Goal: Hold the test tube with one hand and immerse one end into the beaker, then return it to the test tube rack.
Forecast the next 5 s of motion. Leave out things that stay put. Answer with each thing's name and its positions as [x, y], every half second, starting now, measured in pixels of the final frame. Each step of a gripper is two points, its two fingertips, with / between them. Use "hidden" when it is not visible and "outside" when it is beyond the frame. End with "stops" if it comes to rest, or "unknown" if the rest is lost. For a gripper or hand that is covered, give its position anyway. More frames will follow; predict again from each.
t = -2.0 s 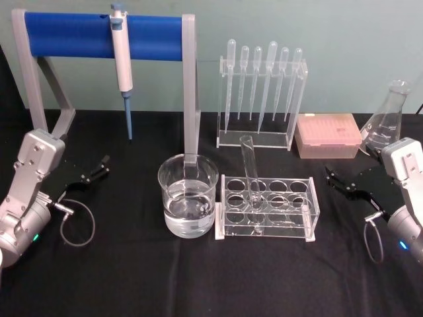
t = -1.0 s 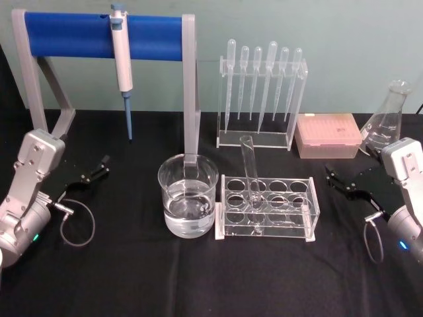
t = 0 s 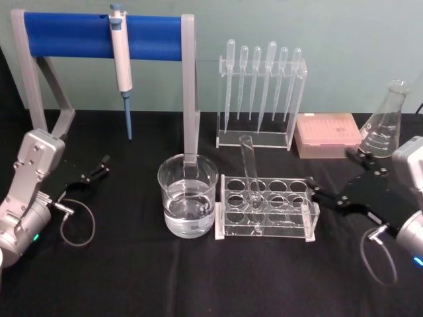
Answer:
glass test tube: [252, 185] [252, 185] [252, 185] [254, 183] [257, 177] [264, 156] [268, 145] stops
robot's right gripper: [312, 183]/[348, 155] [248, 181]/[280, 151] [229, 180]/[259, 153] [232, 171]/[250, 156] [240, 162]/[248, 156] [250, 134]/[259, 127] [253, 126]/[262, 120] stops

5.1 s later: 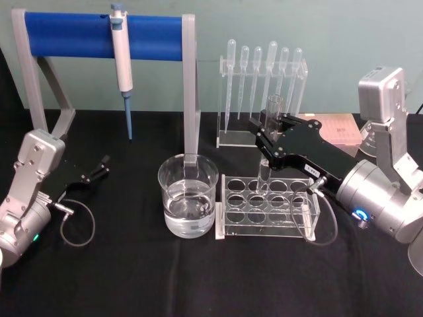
glass test tube: [268, 145] [268, 145] [268, 145] [268, 145] [268, 145] [264, 142] [244, 126] [211, 120] [189, 143] [188, 166] [190, 176]
robot's right gripper: [253, 127]/[261, 120] [253, 127]/[261, 120] [253, 127]/[261, 120] [253, 127]/[261, 120] [253, 127]/[261, 120] [253, 127]/[261, 120] [238, 114]/[246, 107] [188, 94]/[197, 87] [168, 128]/[176, 121] [172, 152]/[180, 146] [173, 159]/[182, 152]

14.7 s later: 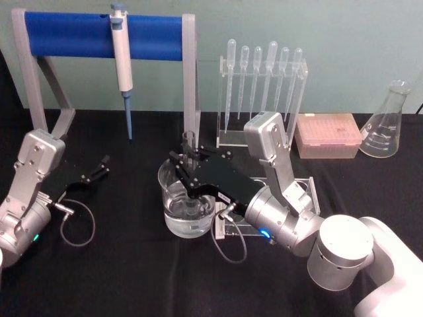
glass test tube: [190, 176] [190, 176] [190, 176] [190, 176] [190, 176] [190, 175] [192, 149] [213, 114] [248, 121] [256, 142] [258, 150]
robot's right gripper: [174, 159]/[182, 152] [174, 159]/[182, 152] [174, 159]/[182, 152] [174, 159]/[182, 152] [174, 159]/[182, 152] [174, 159]/[182, 152] [172, 136]/[181, 129] [196, 83]/[206, 76] [236, 105]/[245, 98] [239, 122]/[248, 117] [244, 131]/[253, 125]

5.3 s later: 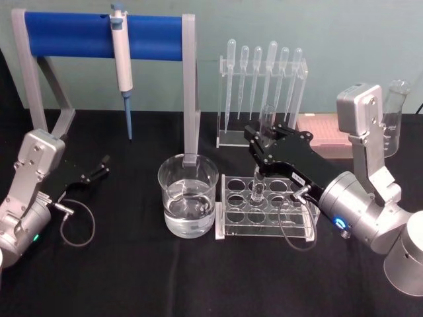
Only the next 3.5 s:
glass test tube: [262, 155] [262, 164] [256, 181] [251, 187] stops
robot's right gripper: [249, 135]/[258, 129] [247, 145]/[256, 140] [240, 163]/[248, 157] [235, 175]/[255, 161] [278, 195]/[315, 174] [336, 173]/[379, 162] [338, 184]/[381, 176] [338, 184]/[381, 175]

